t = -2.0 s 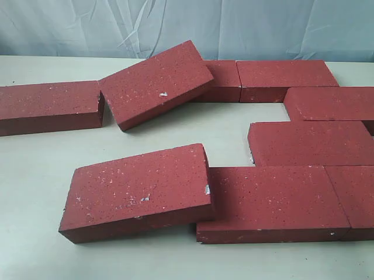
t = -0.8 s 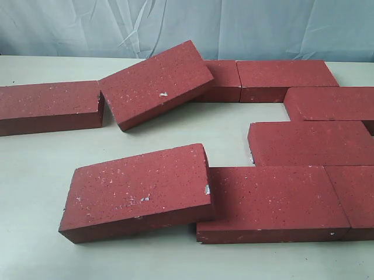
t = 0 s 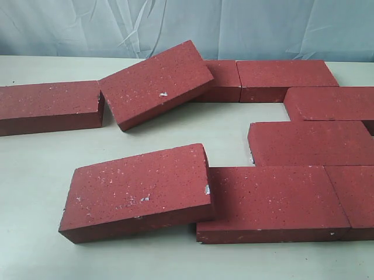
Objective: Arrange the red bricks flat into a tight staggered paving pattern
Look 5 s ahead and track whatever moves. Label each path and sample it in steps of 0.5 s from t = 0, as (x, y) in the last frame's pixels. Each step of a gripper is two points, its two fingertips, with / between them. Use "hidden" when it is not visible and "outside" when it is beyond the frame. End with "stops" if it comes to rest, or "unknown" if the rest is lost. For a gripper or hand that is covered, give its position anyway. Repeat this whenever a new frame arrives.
robot's right gripper: outside outside outside outside outside outside outside (369, 28)/(369, 28) (346, 32)/(346, 32) stops

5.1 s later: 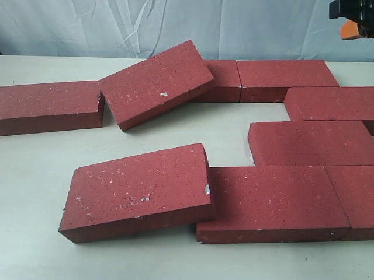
robot's left gripper: outside outside outside outside outside outside outside outside (28, 71)/(28, 71) (47, 87)/(47, 87) (72, 96)/(72, 96)
robot's right gripper: (345, 34)/(345, 34) (345, 34)/(345, 34) (345, 34)/(345, 34) (345, 34)/(345, 34) (345, 34)/(345, 34) (342, 32)/(342, 32) (341, 32)/(341, 32) (341, 32)/(341, 32) (304, 42)/(304, 42) (237, 61)/(237, 61) (229, 64)/(229, 64)

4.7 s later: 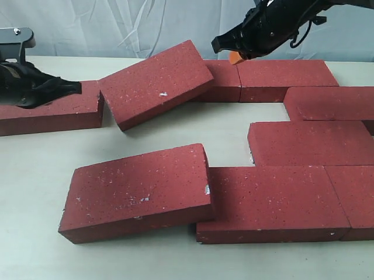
red brick with white chip: (157, 85) (162, 87) (166, 88) (166, 88) (166, 88) (166, 88) (158, 91) (153, 97) (153, 97) (148, 98) (143, 109)
plain red brick: (46, 108) (51, 110) (51, 110) (30, 110) (22, 111) stops
robot's left gripper: (58, 92)/(58, 92) (79, 89)/(80, 89) (97, 100)/(97, 100) (51, 102)/(51, 102) (80, 87)/(80, 87) (93, 108)/(93, 108) (104, 110)/(104, 110) (82, 110)/(82, 110) (87, 106)/(87, 106) (91, 109)/(91, 109) (89, 124)/(89, 124)
robot's right gripper: (232, 60)/(232, 60) (232, 64)/(232, 64) (229, 55)/(229, 55) (228, 59)/(228, 59) (228, 51)/(228, 51) (227, 67)/(227, 67) (211, 79)/(211, 79) (208, 91)/(208, 91) (219, 85)/(219, 85) (207, 96)/(207, 96) (198, 101)/(198, 101)

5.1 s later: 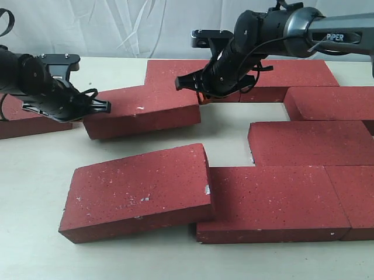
robot's left gripper: (89, 119)/(89, 119) (83, 120)/(83, 120) (78, 104)/(78, 104) (74, 95)/(75, 95) (82, 115)/(82, 115) (85, 121)/(86, 121) (86, 115)/(86, 115) (84, 121)/(84, 121) (80, 118)/(81, 118) (79, 115)/(79, 115) (80, 110)/(80, 110)
robot's right gripper: (199, 103)/(199, 103) (228, 105)/(228, 105) (228, 104)/(228, 104) (181, 117)/(181, 117) (168, 138)/(168, 138) (161, 137)/(161, 137) (156, 129)/(156, 129) (159, 125)/(159, 125) (215, 90)/(215, 90) (279, 84)/(279, 84) (279, 84)/(279, 84)

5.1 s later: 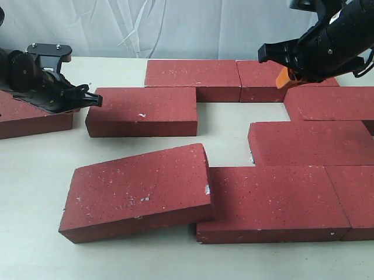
red brick with white chip: (142, 112) (145, 112) (159, 112) (177, 112) (192, 113) (201, 113) (204, 113) (215, 112) (228, 112) (242, 112) (245, 112)
robot's left gripper: (80, 109)/(80, 109) (82, 105)/(82, 105) (110, 119)/(111, 119) (125, 122)/(125, 122) (138, 126)/(138, 126) (148, 121)/(148, 121) (146, 119)/(146, 119) (168, 103)/(169, 103) (182, 103)/(182, 103) (197, 104)/(197, 104) (200, 102)/(200, 102)

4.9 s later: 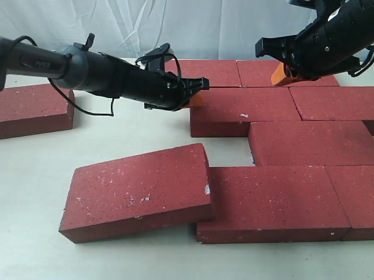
speckled red brick: (138, 193) (138, 193) (138, 193) (138, 193) (138, 193) (138, 193) (138, 190) (138, 170) (138, 134) (123, 140) (123, 149)
robot's left gripper: (203, 104)/(203, 104) (172, 86)/(172, 86) (114, 84)/(114, 84) (73, 127)/(74, 127) (45, 176)/(45, 176) (55, 204)/(55, 204) (68, 210)/(69, 210) (71, 178)/(71, 178) (74, 140)/(75, 140) (61, 133)/(61, 133) (59, 147)/(59, 147)
robot's right gripper: (274, 81)/(274, 81) (273, 82)/(273, 82) (273, 91)/(273, 91) (231, 116)/(231, 116) (232, 136)/(232, 136) (228, 159)/(228, 159) (210, 167)/(210, 167) (203, 147)/(203, 147) (198, 114)/(198, 114) (189, 136)/(189, 136) (190, 140)/(190, 140)

